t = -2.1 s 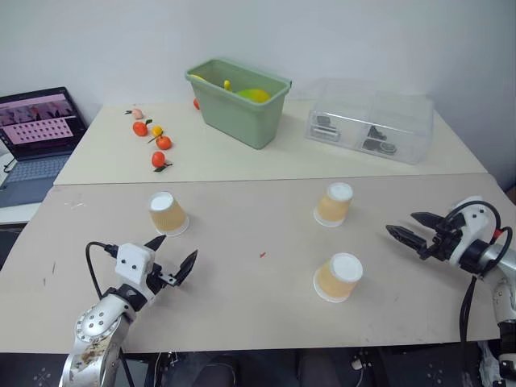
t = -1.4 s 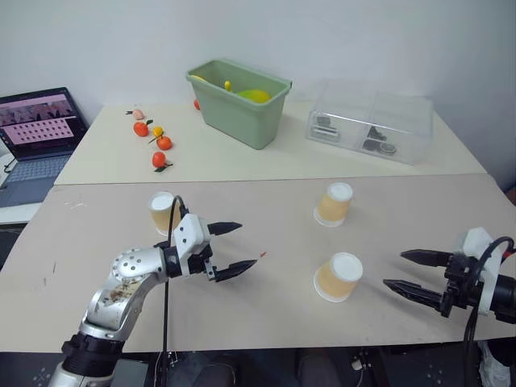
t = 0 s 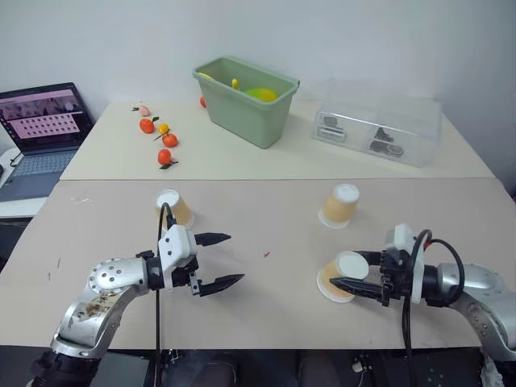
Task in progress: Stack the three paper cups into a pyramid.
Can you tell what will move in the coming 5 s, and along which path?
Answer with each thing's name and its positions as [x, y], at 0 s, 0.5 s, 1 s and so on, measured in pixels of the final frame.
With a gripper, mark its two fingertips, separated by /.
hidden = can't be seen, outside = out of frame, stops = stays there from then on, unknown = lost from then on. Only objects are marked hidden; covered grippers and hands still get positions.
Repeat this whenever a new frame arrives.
tan paper cup: [342, 277] [302, 252] [254, 231] [246, 230] [242, 229] [251, 229] stops
tan paper cup: [338, 206] [334, 204] [331, 203] [327, 202] [323, 201] [324, 201] [326, 202] [323, 202] [321, 202] [320, 202] [310, 208]
tan paper cup: [173, 211] [168, 212] [163, 214] [159, 215] stops
left gripper: [231, 237]/[245, 275] [209, 240]/[228, 273] [189, 246]/[213, 277] [194, 243]/[217, 274] [199, 240]/[222, 271] [206, 237]/[227, 268] [213, 237]/[232, 271] [220, 242]/[236, 278] [224, 245]/[239, 283] [218, 244]/[235, 280] [212, 245]/[232, 280]
right gripper: [329, 280]/[345, 254] [289, 256]/[303, 231] [239, 239]/[252, 210] [232, 239]/[245, 210] [232, 236]/[244, 209] [264, 221]/[274, 202] [306, 202]/[320, 185] [315, 202]/[333, 186] [320, 201]/[340, 186] [308, 200]/[327, 183] [302, 207]/[319, 188]

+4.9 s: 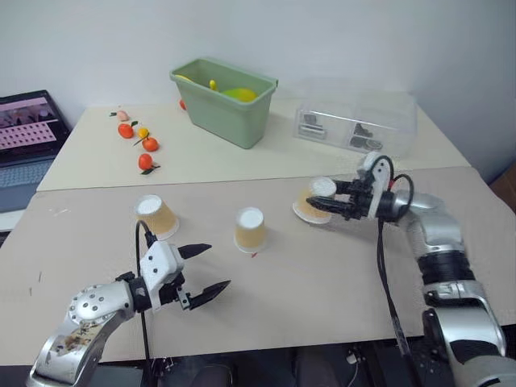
tan paper cup: [250, 229] [250, 229] [248, 228] [246, 227] [240, 227] [238, 226] [238, 226] [238, 226] [239, 226] stops
tan paper cup: [314, 202] [293, 233] [281, 235] [283, 232] [277, 229] [276, 223] [278, 227] [279, 228] [280, 228] stops
left gripper: [212, 246]/[231, 281] [214, 244]/[234, 278] [211, 245]/[231, 278] [211, 244]/[233, 276] [211, 242]/[233, 274] [213, 240]/[234, 272] [215, 234]/[237, 267] [206, 233]/[229, 262] [202, 235]/[225, 262] [203, 237]/[226, 265] [207, 236]/[230, 265]
right gripper: [306, 200]/[323, 182] [286, 235]/[300, 211] [276, 239]/[287, 213] [277, 237]/[288, 210] [271, 234]/[281, 208] [268, 230]/[279, 203] [285, 229]/[291, 207] [302, 230]/[307, 210] [307, 235]/[313, 217] [308, 244]/[311, 238] [302, 239]/[306, 234]

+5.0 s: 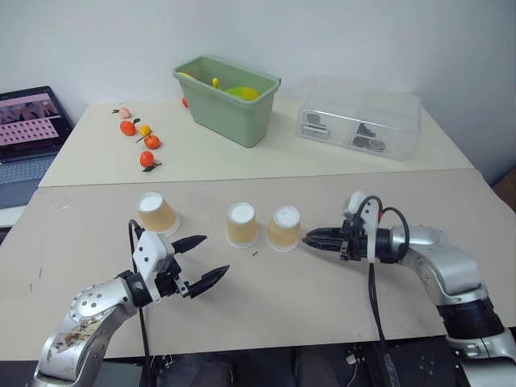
tan paper cup: [158, 215] [158, 215] [158, 215] [158, 215] [158, 215] [158, 215] [158, 215] [172, 207] [208, 185] [240, 172] [254, 189]
left gripper: [207, 236]/[230, 265] [205, 239]/[228, 266] [197, 237]/[222, 263] [161, 229]/[192, 243] [149, 227]/[183, 237] [146, 227]/[181, 234] [139, 216]/[177, 222] [153, 191]/[190, 198] [193, 162]/[224, 174] [230, 144]/[256, 163] [249, 160]/[270, 184]
right gripper: [302, 239]/[306, 234] [297, 231]/[300, 226] [294, 231]/[297, 225] [322, 222]/[326, 215] [311, 218]/[315, 211] [305, 211]/[308, 205] [305, 212]/[307, 206] [306, 214]/[309, 208] [308, 215]/[311, 210] [311, 216]/[315, 211] [317, 217]/[320, 212]

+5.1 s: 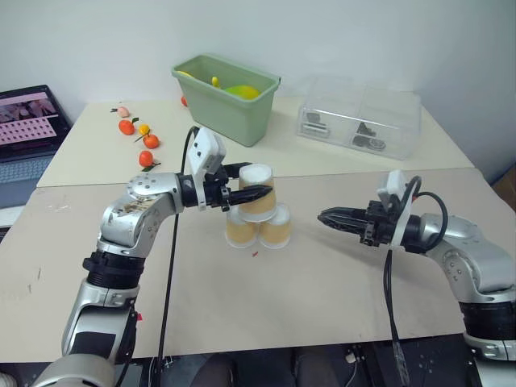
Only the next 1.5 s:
left gripper: [252, 164]/[272, 189] [261, 160]/[277, 190] [210, 157]/[234, 173] [173, 156]/[202, 161]

